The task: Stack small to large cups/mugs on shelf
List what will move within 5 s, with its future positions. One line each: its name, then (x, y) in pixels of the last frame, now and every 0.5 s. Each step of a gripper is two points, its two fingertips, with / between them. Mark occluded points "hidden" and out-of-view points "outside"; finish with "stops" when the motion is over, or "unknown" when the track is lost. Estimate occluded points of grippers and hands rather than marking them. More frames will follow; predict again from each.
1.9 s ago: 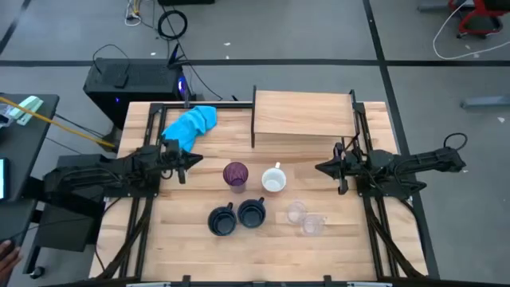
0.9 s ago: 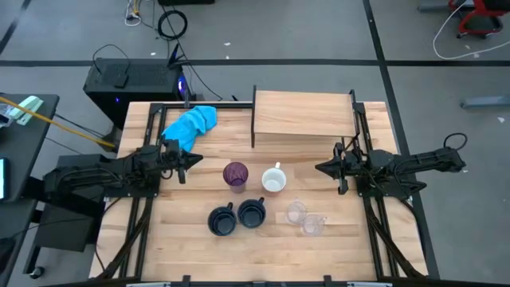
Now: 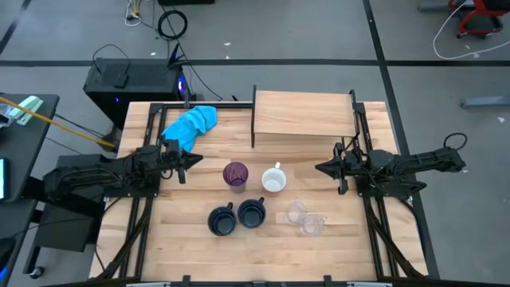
robot's right gripper: (315, 167)/(315, 166) (315, 167)/(315, 166) (316, 164)/(316, 163) (324, 145)/(324, 145) (329, 141)/(329, 140) (322, 133)/(322, 133) (301, 116)/(302, 115) (279, 110)/(279, 110) (267, 108)/(267, 108) (266, 111)/(266, 110) (262, 112)/(266, 106)

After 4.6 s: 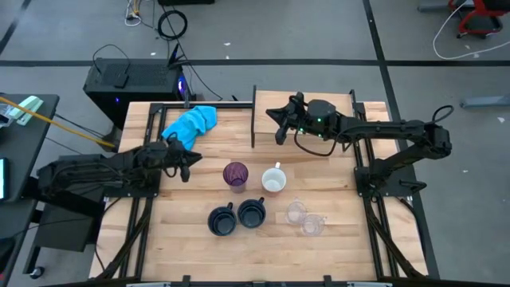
robot's right gripper: (266, 112)/(267, 110) (260, 112)/(263, 106) (247, 113)/(250, 107) (241, 122)/(245, 113) (237, 150)/(239, 142) (233, 160)/(234, 151) (231, 166)/(232, 155) (232, 169)/(233, 159) (233, 169)/(234, 160) (233, 168)/(234, 161) (234, 162)/(234, 162)

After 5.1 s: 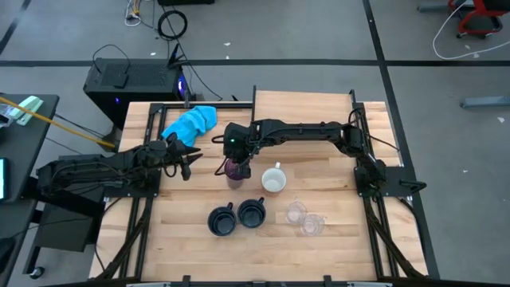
purple plastic cup: (235, 173) (235, 170) (237, 169) (241, 166) (246, 165) (251, 160) (260, 142) (268, 124) (272, 117) (275, 112) (275, 112)
robot's right gripper: (234, 161)/(234, 161) (235, 159)/(235, 158) (239, 158)/(239, 158) (241, 154)/(241, 154) (247, 153)/(247, 153) (251, 151)/(251, 151) (261, 141)/(261, 141) (275, 112)/(275, 112) (282, 99)/(282, 98) stops

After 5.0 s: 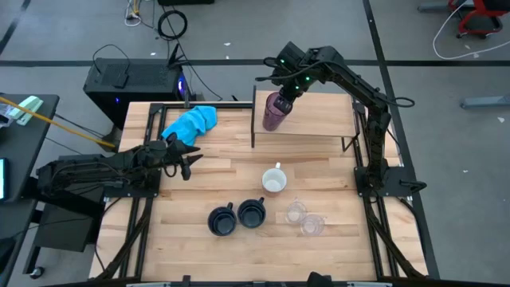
purple plastic cup: (275, 112) (274, 113) (273, 111) (273, 109) (270, 111) (267, 108) stops
robot's right gripper: (281, 100)/(281, 100) (279, 103)/(280, 102) (277, 100)/(279, 98) (273, 95)/(275, 92) (268, 96)/(270, 92) (265, 95)/(267, 92) (264, 96)/(266, 92) stops

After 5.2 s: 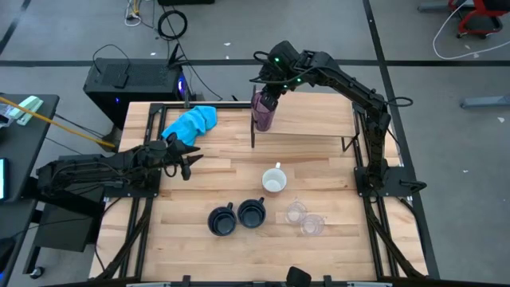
robot's left gripper: (199, 151)/(202, 157) (199, 151)/(202, 157) (200, 150)/(202, 155) (194, 126)/(195, 131) (200, 135)/(201, 138) (205, 146)/(205, 148) stops
robot's right gripper: (261, 95)/(263, 91) (263, 95)/(265, 91) (270, 90)/(273, 83) (265, 147)/(265, 138) (256, 172)/(257, 164) (265, 191)/(267, 183) (269, 191)/(271, 179) (272, 190)/(274, 179) (273, 193)/(275, 183) stops

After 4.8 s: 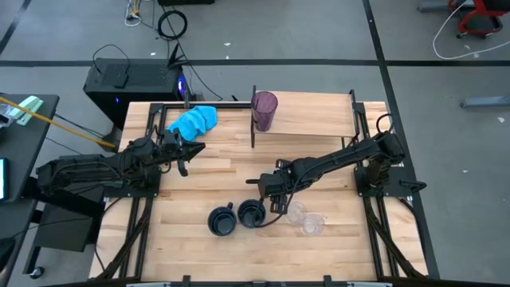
robot's right gripper: (273, 195)/(275, 185) (275, 196)/(276, 187) (275, 192)/(275, 188) (278, 192)/(278, 190) (284, 186)/(284, 184) (287, 163)/(288, 162) (289, 131)/(290, 130) (286, 122)/(287, 121) stops

